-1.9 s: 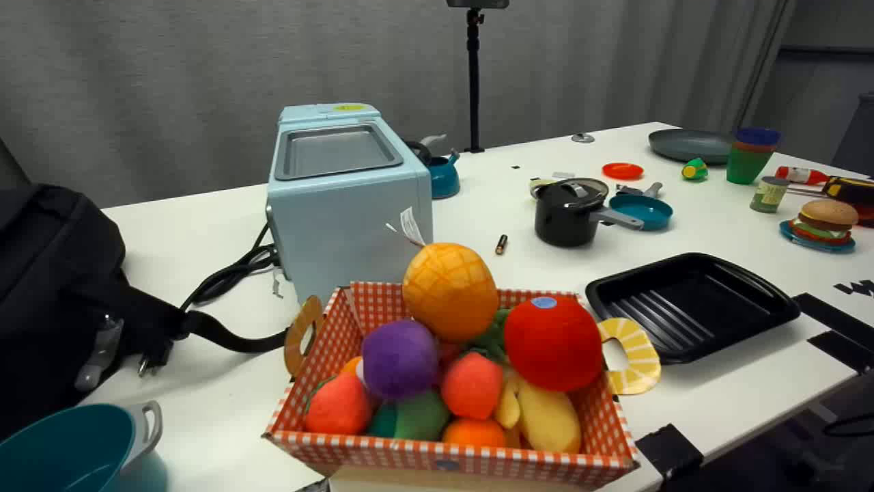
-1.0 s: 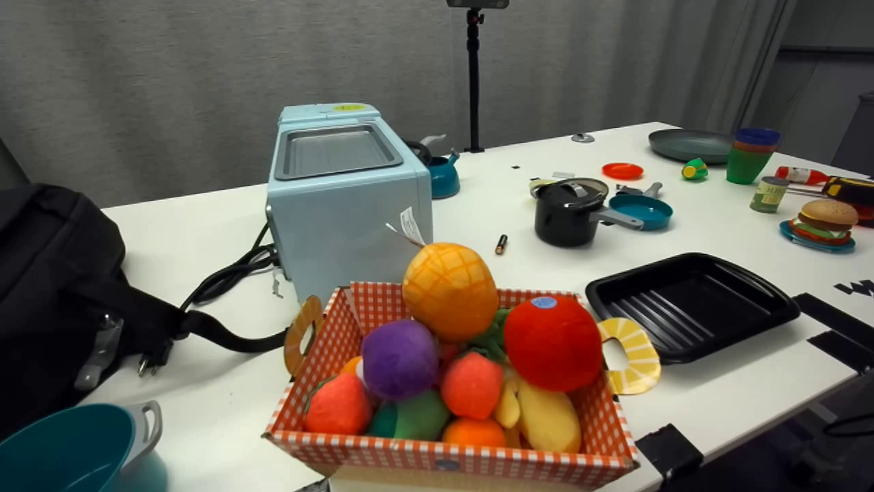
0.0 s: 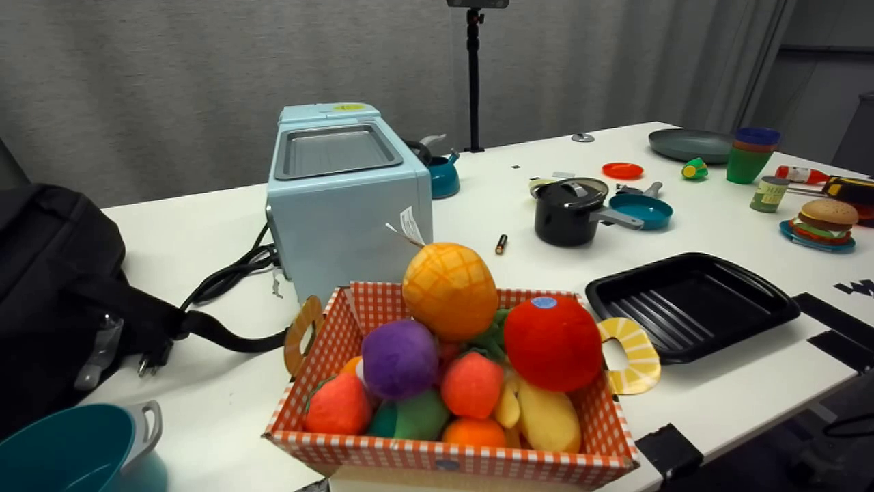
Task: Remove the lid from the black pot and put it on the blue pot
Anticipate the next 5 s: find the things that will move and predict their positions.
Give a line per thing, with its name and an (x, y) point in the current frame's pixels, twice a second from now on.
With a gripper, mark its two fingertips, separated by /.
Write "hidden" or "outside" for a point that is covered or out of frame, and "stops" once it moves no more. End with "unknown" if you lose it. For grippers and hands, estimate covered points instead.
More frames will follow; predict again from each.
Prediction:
gripper: outside (842, 140)/(802, 166) (810, 143)/(768, 166) (810, 145)/(768, 169) (776, 153)/(729, 173) (705, 158)/(658, 176) (654, 157)/(607, 171) (654, 159)/(607, 173) (652, 163)/(605, 177) (630, 168)/(585, 182) (609, 166)/(565, 181)

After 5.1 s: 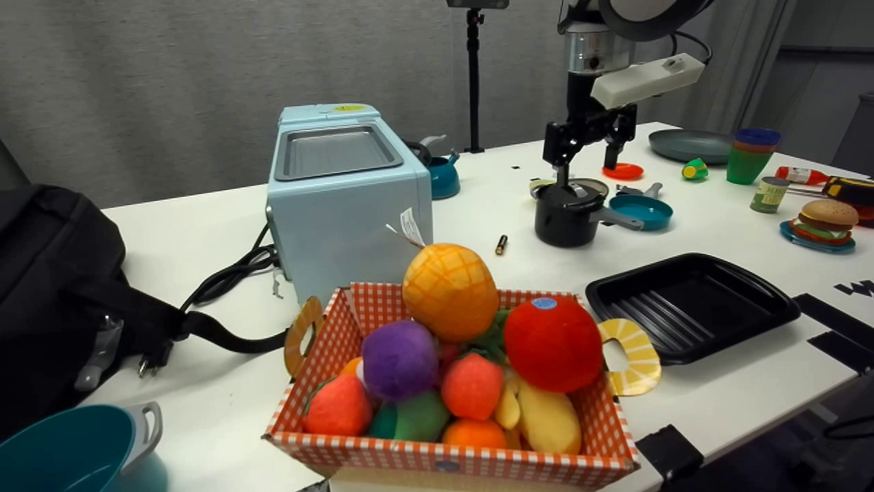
clear pot lid with knob: (575, 191) (574, 190) (572, 186) (569, 184) (569, 184) (567, 181) (568, 176) (569, 171) (572, 167) (591, 170) (597, 178)
black pot with grey handle: (571, 216) (570, 214) (569, 210) (568, 210) (568, 210) (568, 206) (567, 201) (566, 197) (569, 193) (588, 195) (594, 204)
gripper: (608, 168)/(564, 183) (603, 186)/(561, 203) (599, 182)/(557, 199) (594, 178)/(552, 194) (590, 179)/(553, 192) (580, 193)/(568, 198) (578, 190)/(571, 193) (573, 165)/(566, 166) (584, 180)/(577, 180) (603, 181)/(596, 183) (609, 189)/(602, 190)

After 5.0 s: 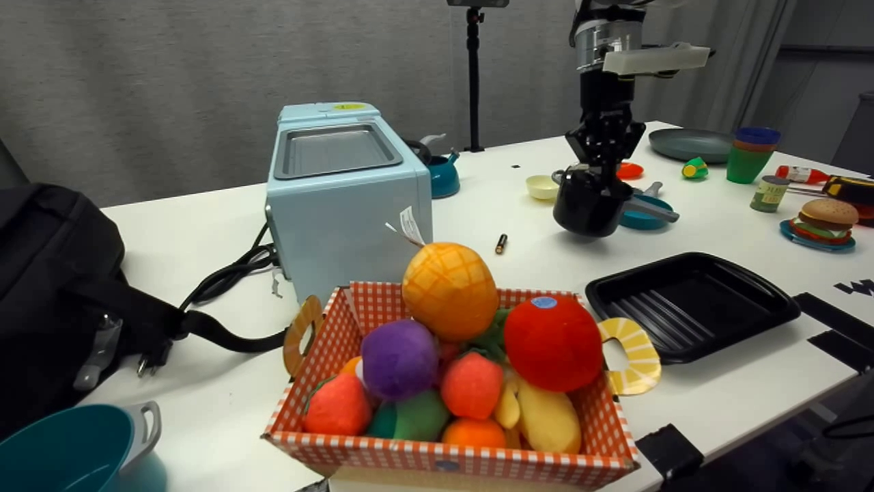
clear pot lid with knob: (597, 178) (600, 172) (594, 167) (592, 156) (592, 162) (594, 177) (600, 177) (615, 169) (634, 180) (653, 199) (634, 193)
black pot with grey handle: (594, 204) (598, 198) (590, 194) (587, 184) (588, 190) (579, 216) (575, 227) stops
gripper: (609, 189)/(602, 190) (613, 182)/(606, 183) (606, 177)/(599, 178) (605, 162)/(598, 163) (606, 173)/(599, 173) (609, 181)/(602, 182) (610, 175)/(604, 176) (620, 167)/(613, 167) (655, 180)/(647, 180) (663, 203)/(655, 202) (641, 195)/(633, 194)

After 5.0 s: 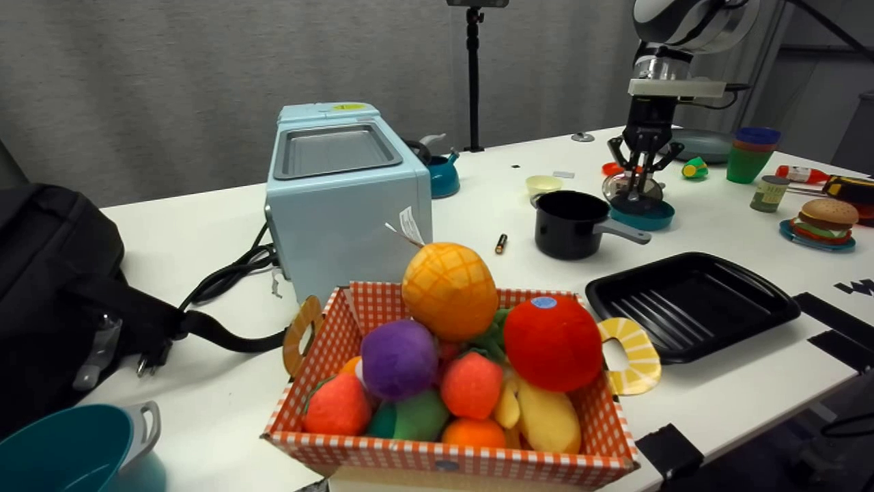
small blue pan with grey handle: (642, 210) (625, 212) stops
gripper: (641, 195)/(633, 194) (622, 200)/(615, 198) (625, 201)/(617, 199) (645, 208)/(616, 204) (646, 171)/(597, 164) (616, 98)/(568, 92) (565, 72)/(519, 62) (582, 57)/(534, 48) (670, 31)/(619, 26) (777, 5)/(723, 2) (780, 7)/(726, 4)

